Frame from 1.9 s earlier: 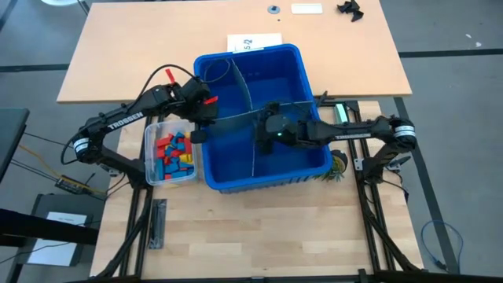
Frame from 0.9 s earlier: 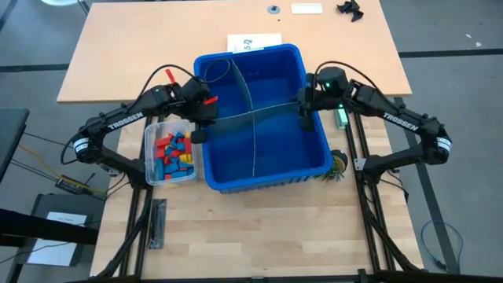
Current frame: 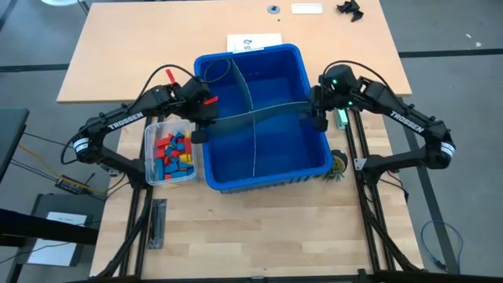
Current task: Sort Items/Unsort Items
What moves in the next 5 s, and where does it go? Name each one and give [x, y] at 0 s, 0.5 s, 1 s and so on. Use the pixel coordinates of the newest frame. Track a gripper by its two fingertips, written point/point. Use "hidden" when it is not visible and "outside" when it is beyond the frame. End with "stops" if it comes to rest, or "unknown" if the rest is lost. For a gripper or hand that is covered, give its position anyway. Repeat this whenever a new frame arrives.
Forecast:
robot's left gripper: [216, 122]/[216, 123] [216, 121]/[216, 122] [217, 117]/[217, 118] [217, 125]/[217, 126] [217, 127]/[217, 128] [224, 106]/[226, 114] [239, 112]/[241, 119] [239, 111]/[241, 117] [225, 113]/[228, 120] [213, 125]/[216, 133] [211, 132]/[215, 139]
robot's right gripper: [301, 111]/[303, 102] [305, 100]/[305, 100] [306, 106]/[306, 105] [305, 117]/[305, 117] [303, 118]/[303, 118] [291, 105]/[293, 99] [281, 112]/[281, 111] [281, 111]/[281, 111] [272, 127]/[272, 127] [267, 147]/[267, 144] [254, 156]/[255, 149]

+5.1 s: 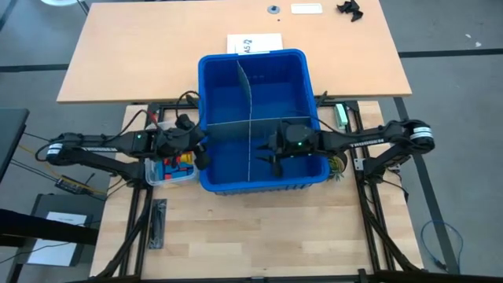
blue bin with dividers: [260, 123] [260, 123] [260, 123] [260, 123] [260, 123] [260, 123] [260, 123] [259, 121] [258, 113] [259, 107] [258, 98]
robot's left gripper: [212, 133]/[215, 140] [211, 132]/[214, 138] [180, 136]/[184, 142] [181, 148]/[184, 155] [204, 152]/[205, 159] [222, 176]/[221, 185] [220, 186]/[219, 194] [221, 179]/[220, 188] [223, 167]/[222, 172] [220, 148]/[220, 152] [220, 141]/[221, 146]
robot's right gripper: [254, 157]/[254, 149] [253, 157]/[254, 150] [253, 157]/[254, 150] [254, 157]/[254, 150] [262, 159]/[262, 150] [287, 191]/[284, 177] [294, 190]/[292, 176] [293, 187]/[291, 175] [291, 171]/[290, 167] [288, 154]/[288, 150] [288, 145]/[288, 140]

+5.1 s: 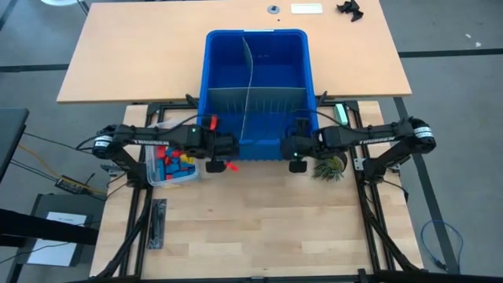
blue bin with dividers: [258, 97] [258, 86] stops
robot's left gripper: [220, 138]/[221, 144] [221, 125]/[223, 131] [225, 126]/[227, 137] [224, 122]/[227, 134] [229, 120]/[233, 132] [234, 126]/[238, 138] [227, 121]/[232, 134] [209, 129]/[215, 141] [209, 138]/[214, 150] [204, 149]/[209, 161] [184, 170]/[189, 182]
robot's right gripper: [287, 142]/[287, 138] [287, 130]/[287, 125] [284, 132]/[286, 121] [280, 135]/[281, 122] [279, 144]/[279, 132] [282, 149]/[283, 137] [280, 150]/[282, 138] [281, 142]/[283, 129] [287, 158]/[287, 145] [286, 166]/[286, 154] [282, 169]/[282, 157]

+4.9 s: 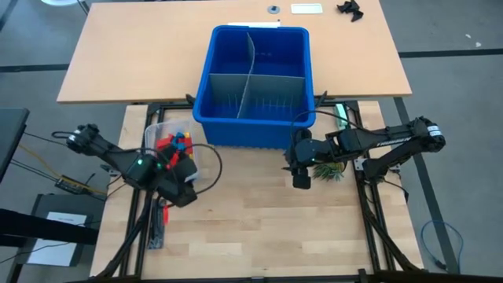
clear tub of colored blocks: [171, 153] [171, 153] [175, 155] [187, 164] [215, 168] [242, 173] [266, 181] [270, 178] [267, 176] stops
robot's left gripper: [188, 167]/[194, 179] [179, 172]/[184, 184] [187, 179]/[190, 187] [204, 190]/[205, 192] [227, 199]/[227, 200] [253, 205]/[253, 207] [270, 212]/[270, 213] [272, 208]/[272, 210] [271, 208]/[271, 210] [270, 207]/[270, 210] [268, 202]/[268, 210]
robot's right gripper: [283, 169]/[284, 156] [280, 169]/[280, 157] [279, 168]/[279, 156] [278, 168]/[279, 156] [285, 178]/[285, 166] [300, 190]/[302, 178] [302, 198]/[304, 187] [281, 194]/[283, 184] [278, 193]/[279, 183] stops

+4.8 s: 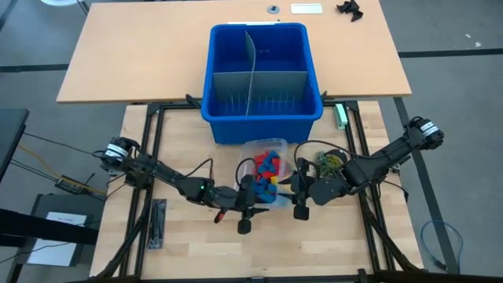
robot's left gripper: [269, 204]/[269, 210] [267, 202]/[268, 210] [264, 201]/[264, 209] [256, 190]/[257, 198] [246, 180]/[247, 188] [252, 175]/[253, 182] [252, 170]/[253, 177] [248, 166]/[249, 173] [248, 168]/[249, 175] [258, 167]/[259, 175] [240, 159]/[241, 166]
robot's right gripper: [278, 194]/[278, 184] [278, 195]/[278, 185] [285, 200]/[284, 190] [303, 195]/[303, 186] [313, 185]/[315, 174] [306, 189]/[310, 177] [300, 189]/[304, 178] [297, 188]/[301, 176] [293, 190]/[297, 178] stops

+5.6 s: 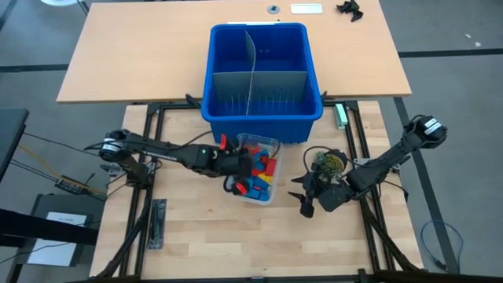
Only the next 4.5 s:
clear tub of colored blocks: [255, 169] [255, 169] [252, 170] [247, 187] [248, 195] [247, 194] [246, 197] [249, 197] [250, 203] [249, 215]
robot's left gripper: [247, 159]/[249, 166] [231, 155]/[235, 161] [229, 158]/[232, 162] [233, 168]/[235, 171] [241, 171]/[243, 173] [245, 171]/[247, 174] [246, 169]/[250, 177] [243, 161]/[248, 169] [234, 157]/[237, 166] [230, 160]/[233, 169]
robot's right gripper: [288, 192]/[291, 181] [288, 194]/[291, 183] [287, 195]/[289, 184] [282, 197]/[283, 186] [281, 196]/[282, 186] [280, 196]/[281, 186] [284, 195]/[285, 185] [284, 195]/[285, 185] [289, 195]/[290, 185] [293, 201]/[294, 191]

